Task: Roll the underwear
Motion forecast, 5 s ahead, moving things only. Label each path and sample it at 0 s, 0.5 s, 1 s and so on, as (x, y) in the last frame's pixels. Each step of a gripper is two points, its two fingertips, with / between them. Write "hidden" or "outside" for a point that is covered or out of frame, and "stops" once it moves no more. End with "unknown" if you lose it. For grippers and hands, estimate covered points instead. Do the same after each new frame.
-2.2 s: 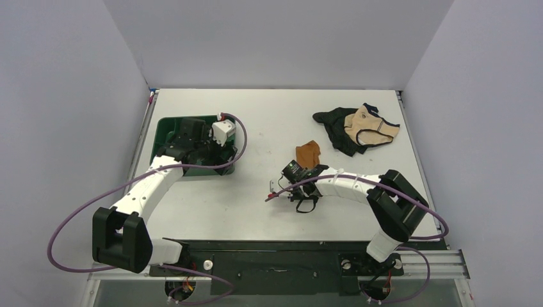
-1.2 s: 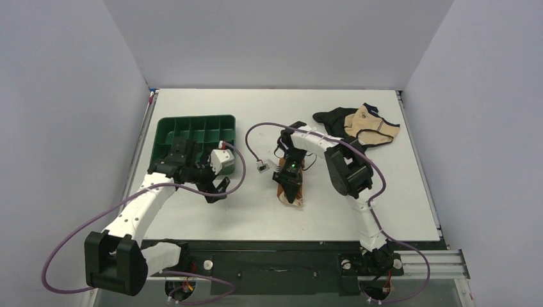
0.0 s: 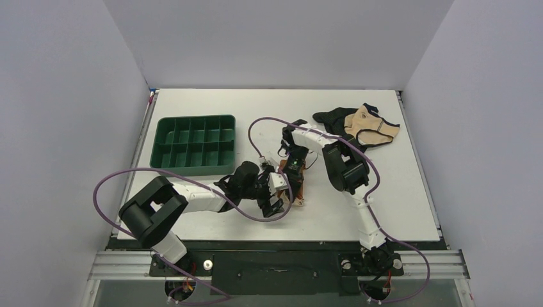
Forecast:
robot's left gripper: (279, 187)/(285, 210) (283, 186)/(288, 208) (287, 192)/(289, 207) (289, 194)/(290, 199) (289, 196)/(290, 198) (286, 191)/(287, 192) (285, 185)/(286, 186) (285, 185)/(285, 185) (283, 186)/(284, 186) (281, 190)/(282, 190) (281, 191)/(282, 190)
robot's right gripper: (291, 202)/(291, 201) (291, 202)/(291, 201) (291, 202)/(291, 201) (293, 203)/(293, 202) (294, 203)/(295, 201) (304, 193)/(304, 189) (315, 191)/(317, 187) (304, 190)/(309, 178) (295, 196)/(297, 181) stops

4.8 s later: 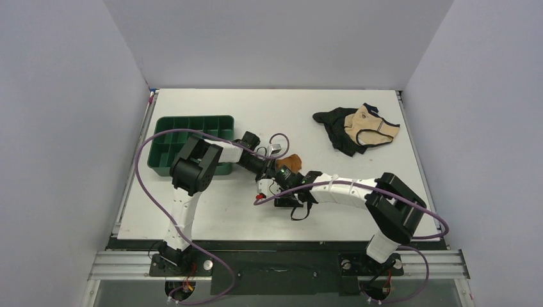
brown underwear with beige waistband: (289, 176) (289, 176) (289, 176) (289, 176) (289, 176) (289, 177) (289, 180) (288, 182) (290, 189) stops
robot's left gripper: (281, 191)/(282, 190) (281, 191)/(282, 190) (281, 191)/(282, 190) (281, 191)/(282, 190) (281, 191)/(282, 190) (281, 191)/(282, 190) (279, 192)/(282, 190) (275, 190)/(281, 188) (264, 181)/(272, 181) (255, 181)/(262, 183) (245, 183)/(251, 187)
robot's right gripper: (295, 198)/(295, 184) (295, 198)/(295, 184) (296, 196)/(296, 180) (293, 200)/(292, 185) (293, 201)/(293, 188) (293, 194)/(293, 191) (292, 198)/(292, 194) (291, 203)/(291, 200) (294, 209)/(294, 206) (294, 204)/(294, 201) (292, 203)/(292, 201)

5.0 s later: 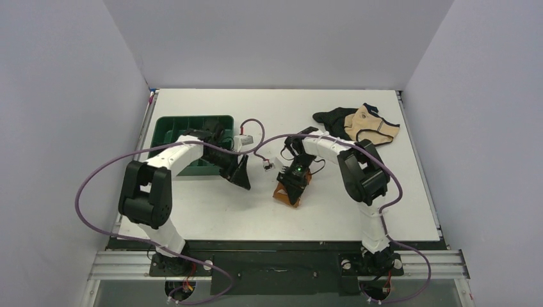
robot's left gripper: (245, 183)/(250, 188) (243, 184)/(248, 196) (276, 186)/(276, 207) (287, 189)/(284, 208) (289, 196)/(287, 206) (289, 201)/(289, 204) (287, 202)/(286, 204) (288, 202)/(288, 204) (289, 203)/(289, 205) (287, 207)/(288, 207) (286, 207)/(287, 206)
robot's right gripper: (292, 203)/(292, 201) (293, 205)/(293, 204) (294, 206)/(295, 206) (295, 206)/(295, 206) (295, 206)/(295, 206) (297, 205)/(298, 205) (306, 195)/(307, 193) (318, 187)/(320, 184) (326, 183)/(332, 176) (310, 192)/(315, 178) (299, 210)/(299, 195)

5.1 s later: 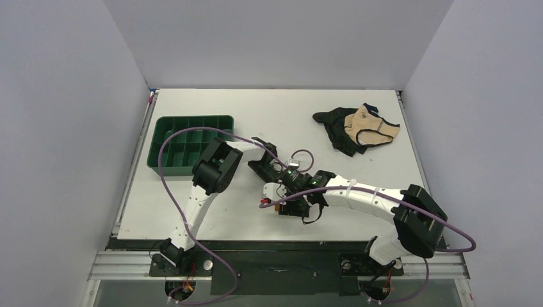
robot's left gripper: (286, 207)/(287, 206) (285, 207)/(286, 207) (285, 207)/(286, 206) (282, 206)/(285, 205) (275, 202)/(279, 201) (261, 197)/(265, 197) (246, 190)/(249, 192) (238, 191)/(243, 197) (254, 180)/(259, 200) (280, 185)/(278, 209) (288, 192)/(285, 212)
robot's right gripper: (298, 211)/(298, 196) (297, 211)/(297, 197) (296, 205)/(296, 202) stops

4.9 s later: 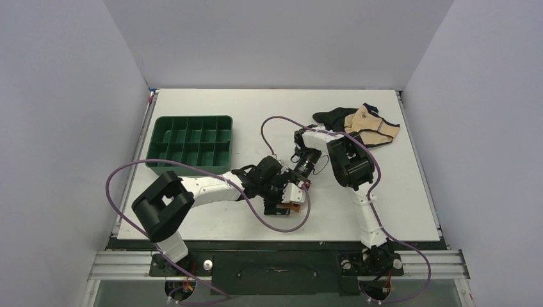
robot's left gripper: (287, 191)/(284, 213) (288, 200)/(288, 204) (289, 199)/(288, 203) (289, 198)/(289, 201) (290, 197)/(290, 199) (290, 199)/(291, 199) (290, 200)/(291, 200) (290, 201)/(291, 200) (289, 201)/(290, 201) (285, 198)/(288, 197) (279, 194)/(284, 192)
robot's right gripper: (295, 206)/(295, 206) (295, 206)/(295, 206) (299, 202)/(301, 201) (315, 186)/(318, 183) (323, 185)/(329, 177) (309, 194)/(315, 179) (299, 204)/(301, 188) (298, 206)/(299, 191) (298, 200)/(298, 195) (297, 203)/(298, 197) (293, 204)/(294, 198)

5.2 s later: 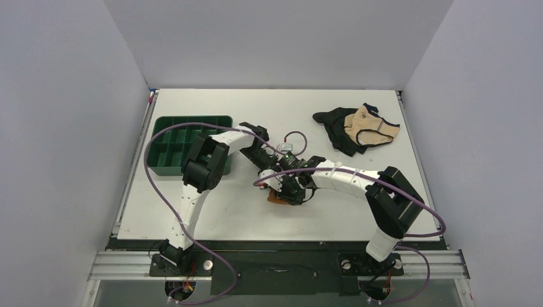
brown underwear with beige waistband: (283, 196) (284, 203) (286, 202) (288, 201) (288, 200) (289, 200) (289, 200) (290, 200) (292, 201) (295, 202) (296, 203)
robot's left gripper: (277, 191)/(282, 191) (271, 177)/(277, 180) (246, 166)/(256, 171) (239, 165)/(249, 175) (248, 175)/(253, 193) (271, 191)/(270, 214) (283, 187)/(283, 210) (285, 186)/(285, 208) (288, 187)/(288, 208) (292, 189)/(291, 205) (293, 191)/(292, 208)
robot's right gripper: (292, 204)/(292, 198) (294, 210)/(295, 204) (296, 209)/(297, 204) (298, 209)/(299, 203) (298, 207)/(299, 203) (297, 206)/(299, 203) (297, 206)/(299, 202) (297, 206)/(298, 203) (299, 207)/(300, 203) (302, 209)/(303, 206) (303, 208)/(305, 206)

